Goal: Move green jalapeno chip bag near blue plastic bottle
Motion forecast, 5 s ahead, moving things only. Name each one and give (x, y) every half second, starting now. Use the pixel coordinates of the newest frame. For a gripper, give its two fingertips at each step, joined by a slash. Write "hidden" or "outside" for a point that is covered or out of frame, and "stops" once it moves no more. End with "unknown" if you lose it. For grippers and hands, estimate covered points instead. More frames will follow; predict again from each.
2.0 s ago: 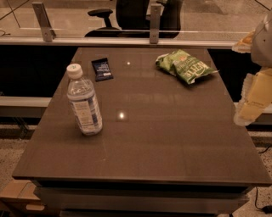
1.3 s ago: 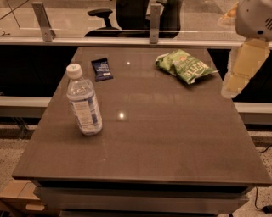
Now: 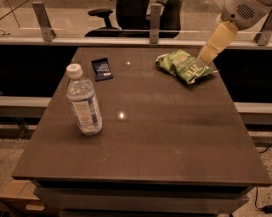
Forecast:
robot gripper with yellow fingers: (198, 64)/(216, 21) (192, 65)/(214, 28) (186, 66)/(212, 34) (186, 66)/(214, 36) (181, 70)/(225, 51) (176, 70)/(223, 58) (174, 71)/(218, 62) (171, 76)/(210, 68) (172, 77)/(206, 69) (177, 74)/(201, 68) (181, 71)/(196, 68)

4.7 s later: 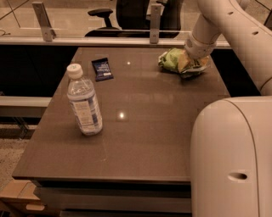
green jalapeno chip bag: (183, 63) (184, 62) (185, 61) (185, 60) (180, 61) (175, 65) (169, 75) (158, 84) (150, 91) (144, 99) (141, 108)
robot gripper with yellow fingers: (180, 72)/(198, 68) (182, 71)/(196, 67) (184, 70)/(197, 67) (184, 71)/(195, 67) (181, 74)/(191, 70) (178, 81)/(186, 75) (173, 93)/(181, 86) (164, 101)/(172, 93) (156, 106)/(164, 99) (150, 114)/(159, 106) (146, 123)/(156, 116)

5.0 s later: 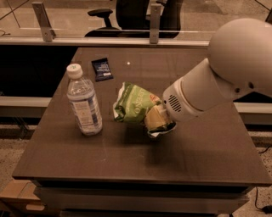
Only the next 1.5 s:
green jalapeno chip bag: (141, 108) (137, 113) (135, 115) (133, 117)
robot gripper with yellow fingers: (146, 123)/(156, 116) (142, 127)/(151, 120) (140, 128)/(149, 121) (137, 131)/(151, 120)

